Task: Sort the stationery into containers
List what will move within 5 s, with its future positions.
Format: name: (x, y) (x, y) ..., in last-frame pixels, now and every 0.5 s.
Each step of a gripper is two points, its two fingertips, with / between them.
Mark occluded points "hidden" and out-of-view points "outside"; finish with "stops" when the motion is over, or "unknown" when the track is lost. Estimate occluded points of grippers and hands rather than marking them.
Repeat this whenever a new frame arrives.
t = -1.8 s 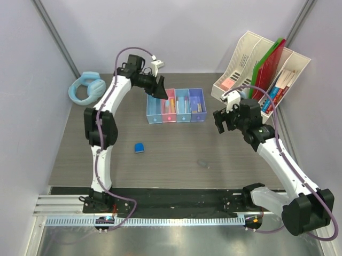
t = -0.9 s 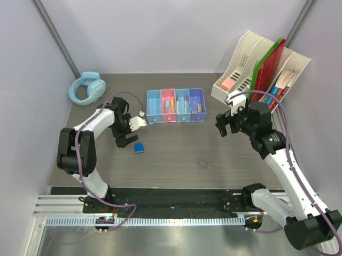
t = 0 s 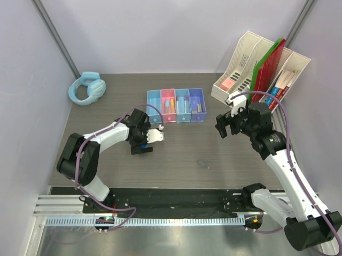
blue eraser block: (143, 146) (147, 146) (146, 147) (142, 146) (141, 146) (143, 145) (142, 139) (143, 127) (146, 119) (147, 120) (149, 120)
robot's left gripper: (138, 135)/(140, 152) (142, 135)/(144, 153) (141, 139)/(144, 156) (132, 137)/(139, 153) (136, 141)/(143, 155) (139, 142)/(144, 151) (140, 144)/(143, 150) (139, 116)/(144, 124) (143, 116)/(148, 124) (145, 117)/(149, 125) (146, 117)/(151, 125)
robot's right gripper: (216, 125)/(233, 115) (216, 125)/(233, 114) (214, 127)/(229, 116) (188, 130)/(200, 118) (177, 129)/(189, 117) (178, 126)/(191, 114) (178, 127)/(190, 114) (167, 124)/(175, 114) (156, 107)/(158, 106) (154, 105)/(154, 106) (147, 120)/(150, 120)

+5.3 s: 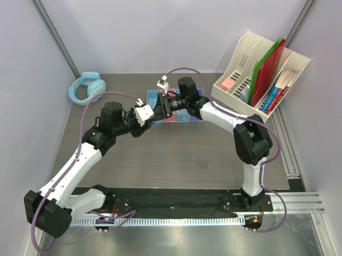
blue eraser block: (150, 121) (152, 121) (156, 120) (163, 113) (169, 105) (164, 102) (164, 88) stops
robot's left gripper: (146, 118)/(151, 126) (146, 119)/(150, 127) (147, 118)/(153, 129) (156, 105)/(159, 116) (158, 103)/(158, 112) (163, 88)/(163, 96) (163, 90)/(162, 98) (163, 90)/(162, 98) (163, 89)/(163, 96) (163, 89)/(163, 95) (163, 88)/(163, 92)
robot's right gripper: (148, 120)/(151, 120) (148, 122)/(150, 122) (155, 121)/(157, 119) (164, 114)/(166, 111) (173, 107)/(175, 103) (164, 104)/(165, 99) (166, 88)/(168, 84) (166, 88)/(167, 84) (165, 89)/(166, 84) stops

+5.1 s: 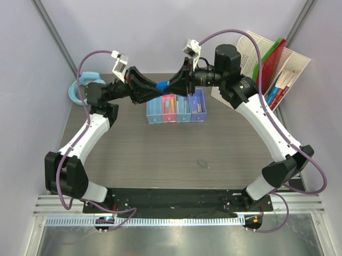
blue eraser block: (162, 88) (162, 88) (166, 95) (171, 103) hidden hidden hidden hidden hidden hidden hidden
robot's left gripper: (163, 88)/(163, 92) (163, 88)/(163, 91) (164, 88)/(165, 91) (171, 103)/(172, 106) (189, 136)/(187, 139) (201, 155)/(198, 157) (202, 161)/(199, 163) (206, 159)/(204, 161) (203, 163)/(201, 166) stops
robot's right gripper: (164, 90)/(165, 86) (163, 90)/(164, 86) (167, 89)/(172, 77) (224, 82)/(241, 74) (249, 116)/(269, 113) (267, 137)/(289, 139) (268, 141)/(290, 144) (265, 141)/(286, 143) (264, 141)/(286, 142) (265, 141)/(286, 143) (279, 120)/(303, 122)

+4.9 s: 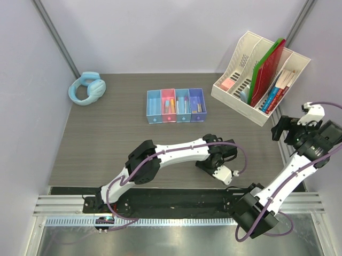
robot's left gripper: (202, 164)/(200, 167) (203, 164)/(201, 166) (202, 159)/(199, 162) (212, 153)/(209, 156) (214, 155)/(211, 157) (211, 159)/(208, 161) (212, 158)/(209, 160) (208, 159)/(205, 160) (207, 150)/(204, 153) (169, 123)/(169, 127) (158, 113)/(159, 117)
robot's right gripper: (273, 129)/(295, 131) (280, 117)/(304, 119) (283, 112)/(307, 114) (282, 112)/(306, 114) (282, 112)/(306, 114) (282, 111)/(306, 114) (284, 108)/(309, 111) (285, 109)/(310, 112) (283, 111)/(307, 114) (258, 121)/(277, 121) (223, 141)/(239, 135)

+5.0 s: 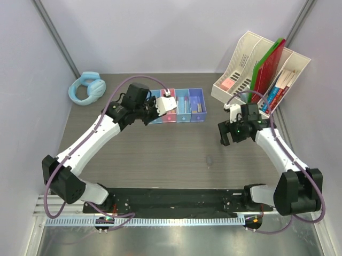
small clear plastic clip: (209, 161) (209, 161) hidden hidden hidden (209, 161) hidden hidden hidden hidden (169, 142)
robot's left gripper: (158, 113)/(159, 117) (153, 116)/(155, 119) (148, 113)/(150, 117) (144, 114)/(146, 118) (143, 117)/(145, 120) (142, 117)/(144, 121) (140, 119)/(142, 123) (128, 117)/(130, 121) (127, 117)/(129, 121) (132, 118)/(134, 121) (165, 119)/(164, 123)
robot's right gripper: (222, 142)/(237, 136) (214, 157)/(225, 145) (208, 171)/(213, 156) (208, 171)/(212, 156) (206, 168)/(208, 160) (206, 164)/(207, 160) (194, 153)/(195, 149) (171, 144)/(172, 140) (164, 148)/(165, 135) (182, 142)/(184, 126) (218, 134)/(229, 120)

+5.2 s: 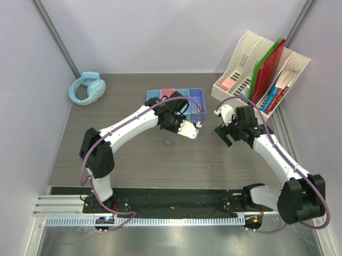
robot's left gripper: (172, 124)/(170, 128) (170, 135)/(167, 138) (169, 140)/(167, 142) (171, 140)/(170, 143) (169, 139)/(168, 142) stops
robot's right gripper: (225, 139)/(239, 126) (236, 130)/(253, 122) stops

